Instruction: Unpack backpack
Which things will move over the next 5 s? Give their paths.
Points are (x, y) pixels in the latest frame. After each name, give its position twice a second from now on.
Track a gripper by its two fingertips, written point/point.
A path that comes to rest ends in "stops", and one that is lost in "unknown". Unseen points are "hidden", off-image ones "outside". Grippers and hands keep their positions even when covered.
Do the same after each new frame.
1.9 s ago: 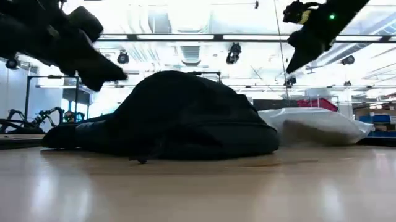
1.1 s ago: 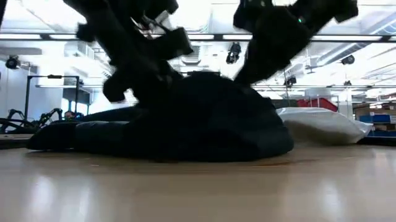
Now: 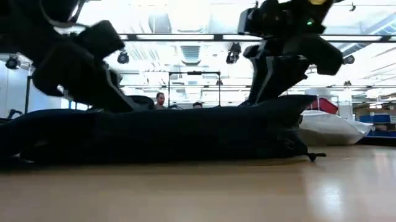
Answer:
black backpack: (161, 133) (161, 133) (161, 133) (158, 132) (153, 131) (152, 131) (148, 132) (105, 130) stops
white mesh zipper pouch: (311, 128) (311, 128) (311, 128) (311, 128) (311, 128) (310, 129) (309, 129) (300, 129) (296, 128) (273, 90) (251, 52)
black power adapter with cable: hidden hidden (229, 107) (262, 98) (317, 84) (346, 133) (350, 146) (350, 146) (337, 145) (332, 145) (327, 144)
left gripper: (145, 120)/(142, 117) (140, 121)/(137, 118) (142, 121)/(139, 118) (132, 121)/(130, 118) (115, 121)/(112, 118) (141, 81)/(138, 79) (134, 137)/(131, 134) (114, 126)/(111, 123) (126, 103)/(129, 99) (134, 101)/(136, 96) (141, 99)/(144, 93)
right gripper: (246, 108)/(253, 111) (254, 117)/(269, 120) (243, 113)/(254, 116) (265, 102)/(275, 106) (310, 86)/(322, 92) (358, 128)/(371, 134) (334, 101)/(350, 108) (314, 116)/(321, 131) (300, 129)/(312, 136) (269, 65)/(278, 68) (238, 0)/(243, 0)

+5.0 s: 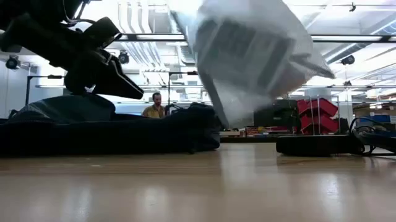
black backpack: (105, 130) (105, 130) (105, 130) (105, 130) (105, 130) (105, 130) (105, 130) (105, 130) (104, 130) (97, 129) (94, 129)
white mesh zipper pouch: (251, 52) (276, 102) (294, 120) (297, 122) (296, 123) (285, 126) (267, 104) (275, 64) (263, 67) (269, 68) (275, 69)
left gripper: (141, 99)/(144, 93) (141, 99)/(144, 93) (139, 100)/(143, 94) (139, 110)/(142, 104) (138, 122)/(141, 117) (141, 125)/(144, 122) (152, 106)/(154, 101) (169, 78)/(172, 71) (194, 63)/(196, 57) (205, 50)/(207, 47) (210, 83)/(212, 79)
right gripper: (238, 0)/(243, 0) (254, 73)/(267, 76) (277, 92)/(283, 97) (301, 96)/(308, 102) (326, 100)/(336, 107) (318, 109)/(325, 121) (293, 63)/(297, 68) outside outside outside (294, 0)/(298, 0)

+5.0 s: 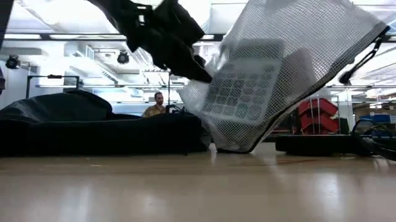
black backpack: (94, 129) (86, 128) (80, 128) (79, 128) (79, 128) (79, 128) (79, 128) (80, 128) (83, 128) (86, 128) (92, 128)
white mesh zipper pouch: (275, 69) (280, 84) (272, 94) (262, 101) (257, 114) (255, 122) (255, 123) (258, 123) (262, 124) (258, 119) (224, 93)
left gripper: (210, 83)/(212, 79) (192, 99)/(195, 94) (179, 92)/(182, 89) (175, 89)/(178, 86) (183, 105)/(186, 102) (180, 84)/(183, 80) (160, 106)/(168, 95) (167, 136)/(180, 125) (175, 138)/(184, 132) (179, 118)/(183, 116) (178, 36)/(181, 33)
right gripper: (294, 0)/(298, 0) (305, 7)/(309, 9) (310, 15)/(315, 18) (293, 30)/(298, 34) (287, 55)/(295, 65) (289, 62)/(294, 76) (290, 75)/(295, 86) (286, 77)/(290, 87) (286, 72)/(291, 81) (288, 67)/(296, 73) (295, 60)/(310, 61)

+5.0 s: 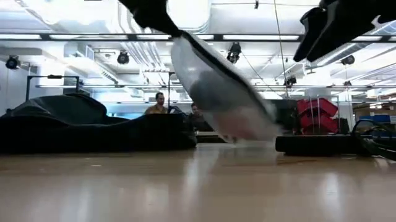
white mesh zipper pouch: (224, 93) (202, 76) (200, 68) (211, 67) (212, 80) (246, 80) (257, 85) (263, 91) (264, 91) (263, 89) (246, 87)
black power adapter with cable: (327, 144) (327, 144) (327, 144) (327, 144) (327, 144) (340, 145) (343, 145) (345, 145) (348, 146) (352, 146) (352, 146)
left gripper: (178, 36)/(181, 33) (183, 10)/(186, 10) outside outside (192, 6)/(196, 5) (180, 42)/(184, 39) (179, 37)/(183, 34) (225, 29)/(228, 25) (259, 43)/(262, 36) (263, 49)/(266, 43) (247, 51)/(251, 46)
right gripper: (295, 60)/(310, 61) (231, 58)/(238, 61) (204, 60)/(211, 65) (201, 66)/(214, 69) (226, 79)/(232, 79) (257, 31)/(259, 33) (272, 29)/(275, 32) (283, 38)/(286, 42) (284, 37)/(287, 41) (285, 30)/(289, 33) (294, 17)/(297, 20)

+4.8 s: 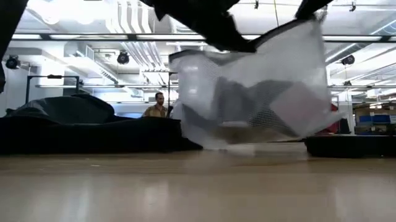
white mesh zipper pouch: (252, 88) (238, 86) (228, 85) (230, 85) (233, 94) (234, 97) (234, 97) (234, 97) (234, 97) (235, 97) (251, 90)
left gripper: (253, 52)/(256, 48) (239, 48)/(242, 44) (227, 44)/(231, 40) (230, 40)/(233, 36) (250, 22)/(254, 16) (265, 32)/(268, 27) (270, 33)/(273, 28) (273, 29)/(275, 25) (271, 34)/(273, 30) (267, 40)/(270, 36) (233, 58)/(236, 55)
right gripper: (295, 15)/(299, 19) (292, 18)/(295, 22) (285, 22)/(288, 26) (274, 25)/(276, 29) (270, 34)/(273, 39) (268, 38)/(272, 43) (268, 39)/(272, 45) (269, 40)/(272, 45) (269, 41)/(272, 46) (268, 41)/(271, 46) (277, 15)/(279, 20)

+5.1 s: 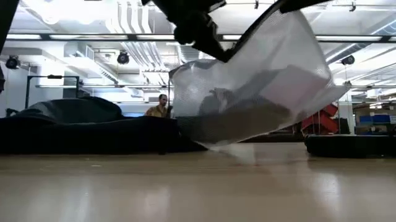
white mesh zipper pouch: (255, 88) (254, 85) (251, 65) (259, 100) (259, 98) (259, 97) (259, 97) (257, 98) (255, 102) (250, 107) (250, 104)
left gripper: (225, 62)/(228, 59) (178, 56)/(181, 54) (159, 38)/(162, 35) (172, 67)/(175, 63) (183, 49)/(185, 44) (186, 41)/(189, 36) (191, 41)/(193, 36) (199, 50)/(202, 46) (201, 69)/(204, 66) (198, 86)/(200, 82) (197, 82)/(200, 77)
right gripper: (279, 9)/(282, 13) (289, 17)/(291, 21) (299, 12)/(301, 15) (298, 60)/(309, 65) (272, 35)/(277, 39) (253, 51)/(260, 51) (245, 76)/(253, 73) (249, 89)/(256, 87) (252, 106)/(264, 106) (246, 118)/(266, 120) (239, 110)/(258, 112)

